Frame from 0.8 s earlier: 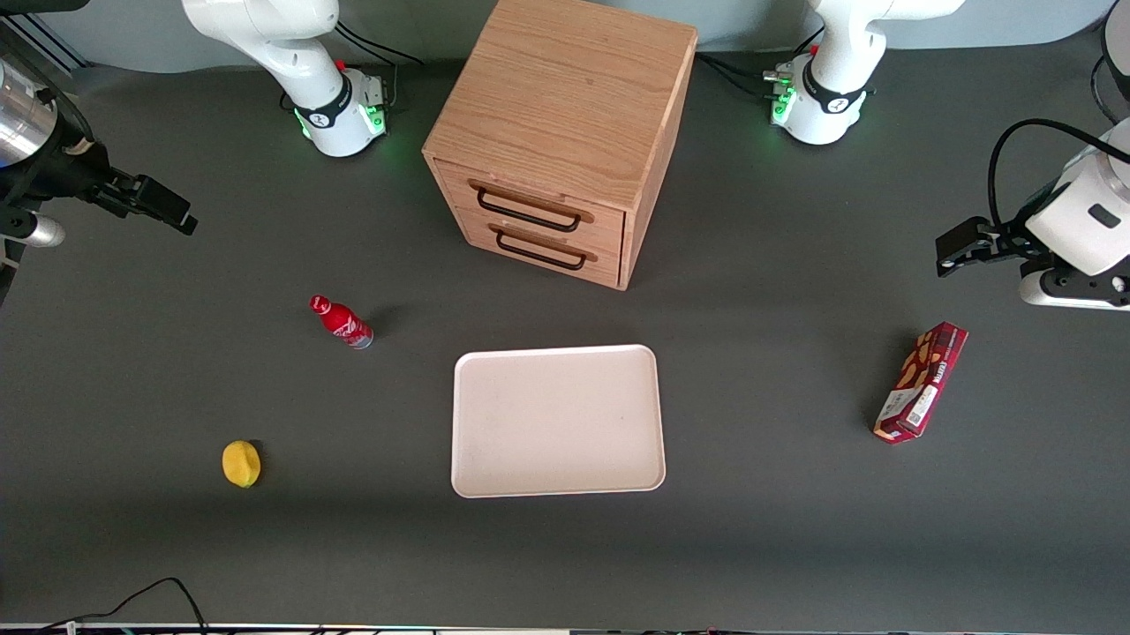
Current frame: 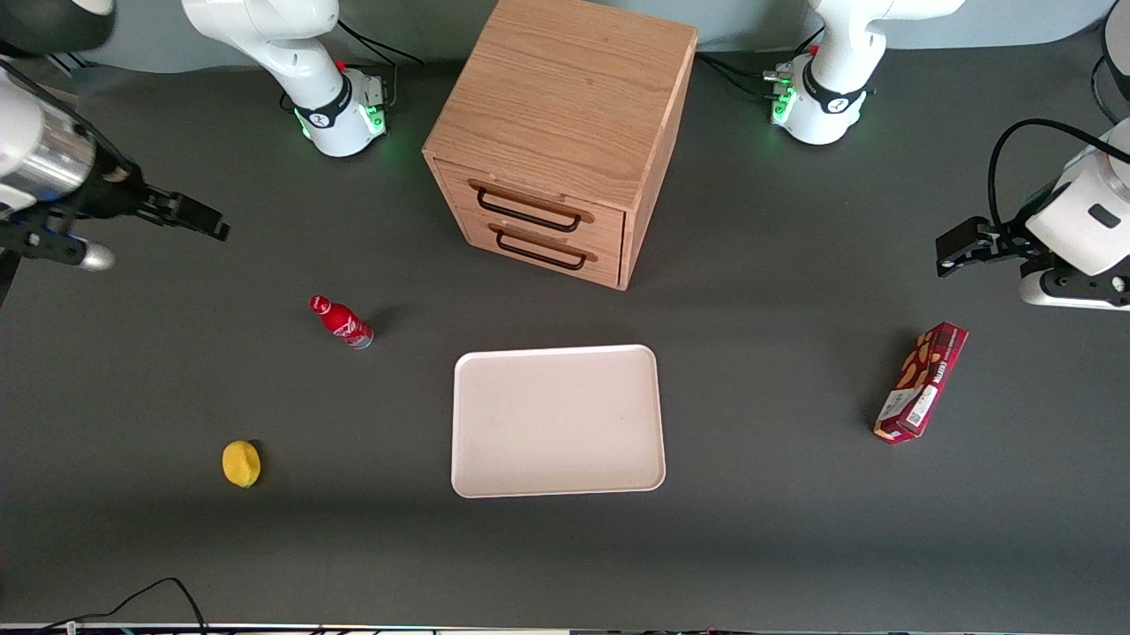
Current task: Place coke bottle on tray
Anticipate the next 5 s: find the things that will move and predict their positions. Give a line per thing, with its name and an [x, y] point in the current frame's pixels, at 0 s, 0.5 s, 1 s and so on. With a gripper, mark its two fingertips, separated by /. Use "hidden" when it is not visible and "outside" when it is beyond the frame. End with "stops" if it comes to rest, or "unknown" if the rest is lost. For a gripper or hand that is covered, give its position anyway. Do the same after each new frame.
red coke bottle: [343, 323] [343, 323] [338, 320] [325, 314] [321, 315] [357, 353] [413, 404] [468, 450] stops
left gripper: [222, 240]/[228, 228] [290, 281]/[298, 267] [326, 304]/[335, 288] [311, 297]/[319, 280] [304, 300]/[311, 282] [336, 349]/[344, 332] [395, 408]/[404, 393] [458, 456]/[467, 444] [462, 461]/[470, 449] [312, 324]/[320, 305] [192, 252]/[198, 236]

